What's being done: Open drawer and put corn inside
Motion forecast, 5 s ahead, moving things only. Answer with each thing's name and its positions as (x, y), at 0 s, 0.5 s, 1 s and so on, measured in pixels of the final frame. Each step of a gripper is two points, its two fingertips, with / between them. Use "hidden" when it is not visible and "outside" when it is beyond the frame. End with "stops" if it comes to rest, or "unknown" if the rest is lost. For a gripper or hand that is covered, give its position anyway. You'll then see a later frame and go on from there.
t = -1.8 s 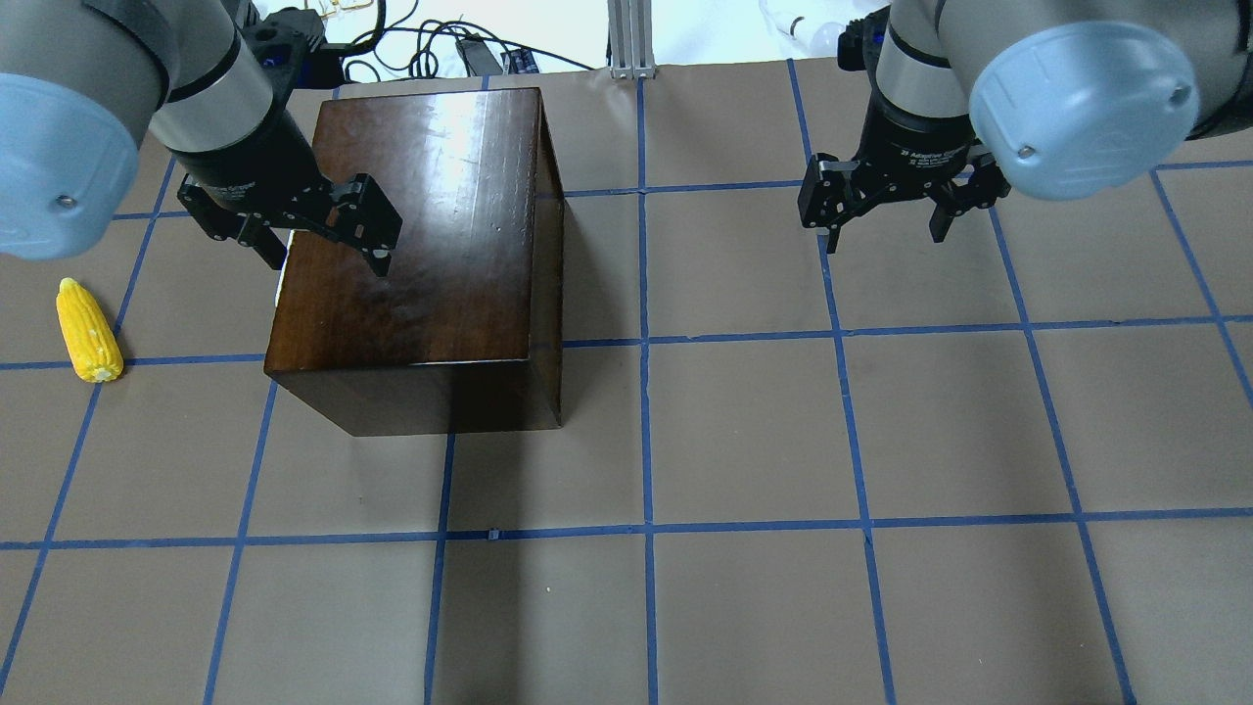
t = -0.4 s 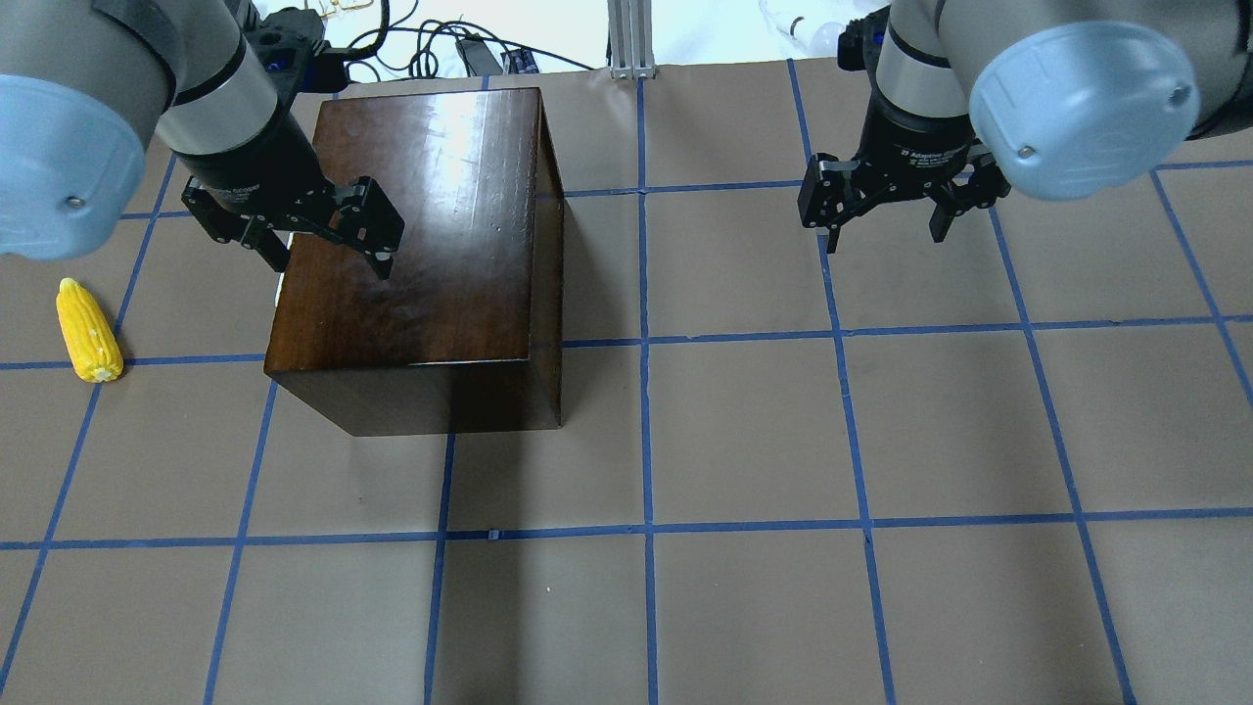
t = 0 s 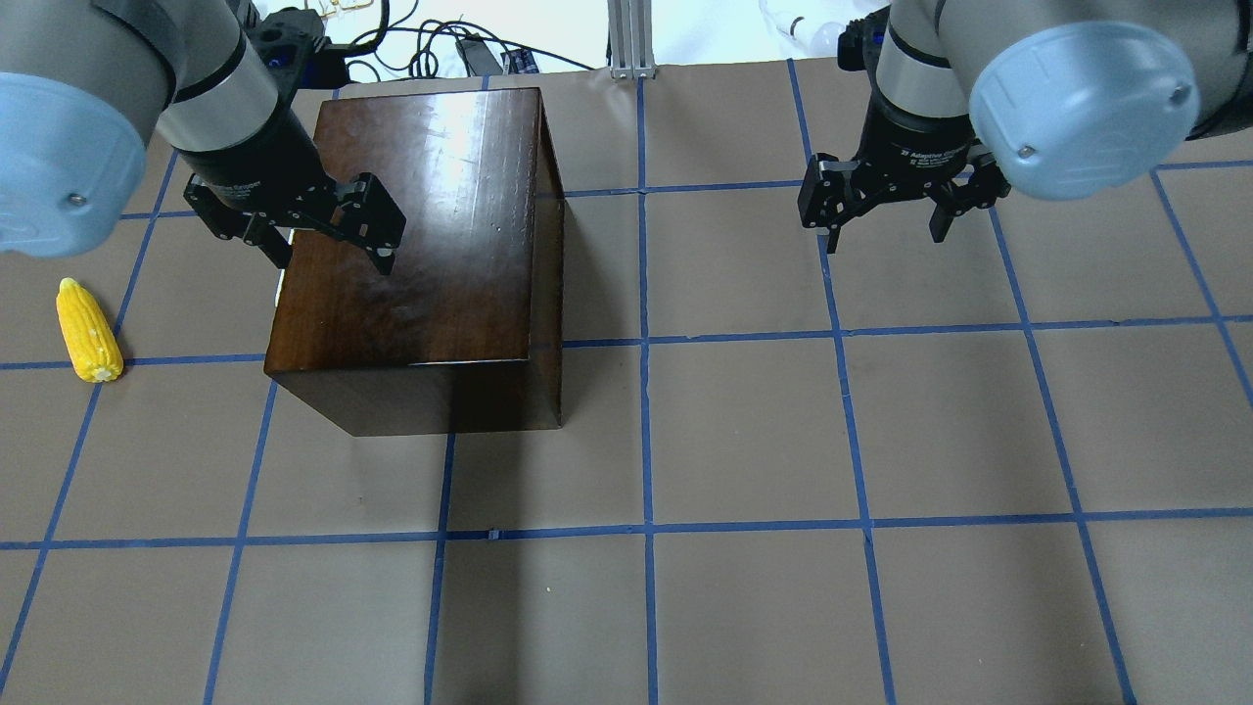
robot's left gripper: (294, 262)/(388, 267) (296, 265)/(389, 270) (286, 243)/(379, 248) (208, 228)/(294, 214) (152, 233)/(227, 228) (175, 233)/(238, 237) (211, 240)/(267, 244) (227, 247)/(280, 249) (240, 254)/(293, 248) (252, 262)/(303, 254) (261, 267)/(311, 258)

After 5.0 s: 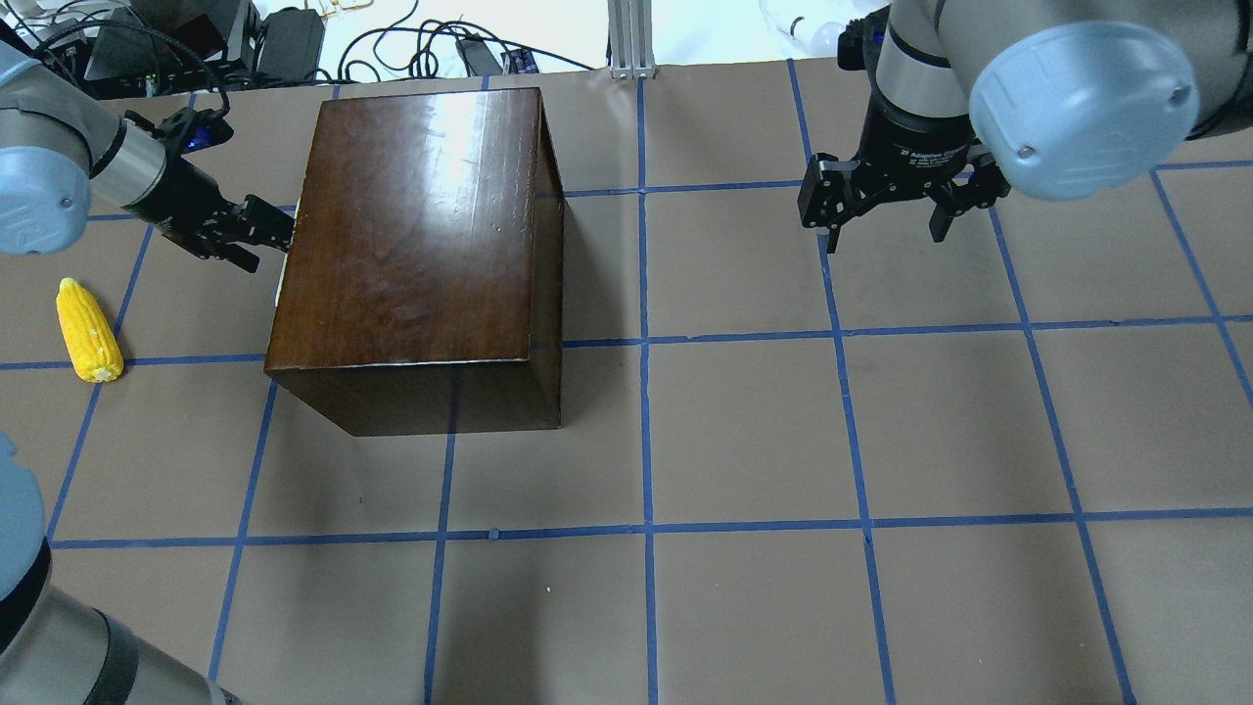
wooden drawer with metal handle: (409, 259) (403, 259) (395, 259) (379, 259) (361, 260) (350, 260) (344, 260) (340, 260) (339, 260) (330, 261) (318, 262)
robot's left gripper: (260, 267)/(310, 258) (258, 267)/(308, 258) (237, 266)/(287, 257) (223, 270)/(274, 259) (203, 275)/(254, 264) (191, 270)/(243, 262) (186, 267)/(238, 261) (182, 267)/(235, 262) (181, 267)/(234, 262) (171, 266)/(223, 260) (158, 263)/(211, 259)

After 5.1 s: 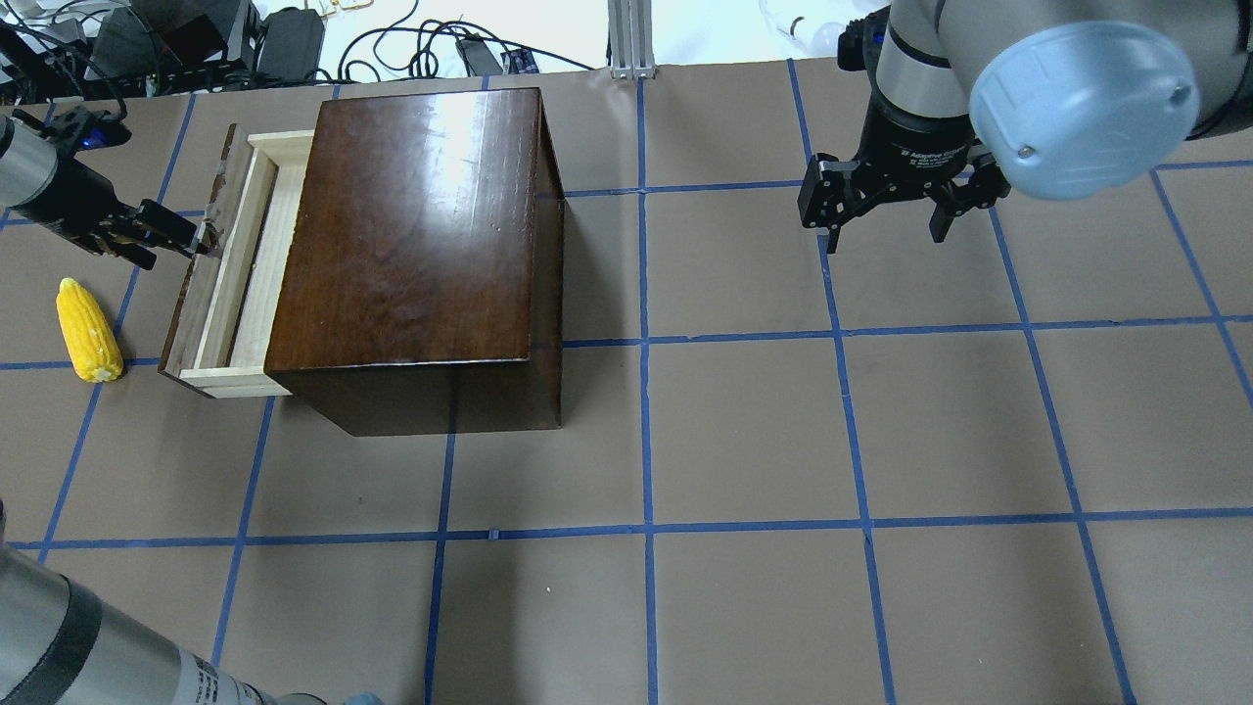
yellow corn cob: (88, 331) (88, 331) (88, 331) (88, 331) (88, 331) (88, 331) (88, 331) (90, 329) (76, 295) (57, 254) (54, 210)
robot's left gripper: (156, 264)/(208, 260) (143, 264)/(197, 259) (95, 249)/(156, 239) (33, 267)/(99, 241) (31, 293)/(97, 262) (33, 325)/(99, 292) (47, 343)/(112, 308) (60, 349)/(120, 316) (78, 338)/(104, 324) (50, 287)/(70, 278) (40, 215)/(62, 207)

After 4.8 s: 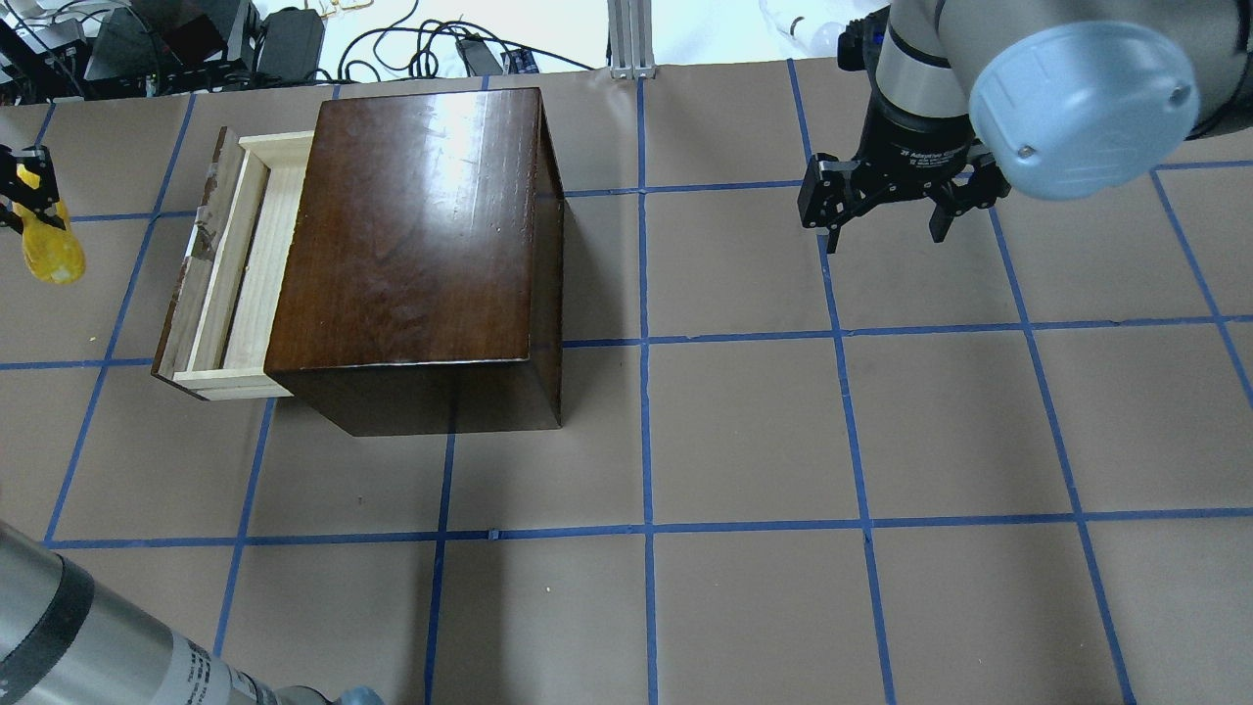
yellow corn cob: (45, 225) (73, 177) (152, 172) (225, 179) (250, 202) (264, 208) (263, 215) stops
robot's left gripper: (37, 234)/(59, 226) (63, 185)/(87, 179) (158, 160)/(181, 158) (220, 188)/(241, 188) (249, 215)/(269, 215) (258, 219)/(285, 219) (220, 200)/(293, 197) (208, 172)/(285, 171) (256, 150)/(339, 154) (322, 185)/(411, 181) (344, 215)/(434, 211)

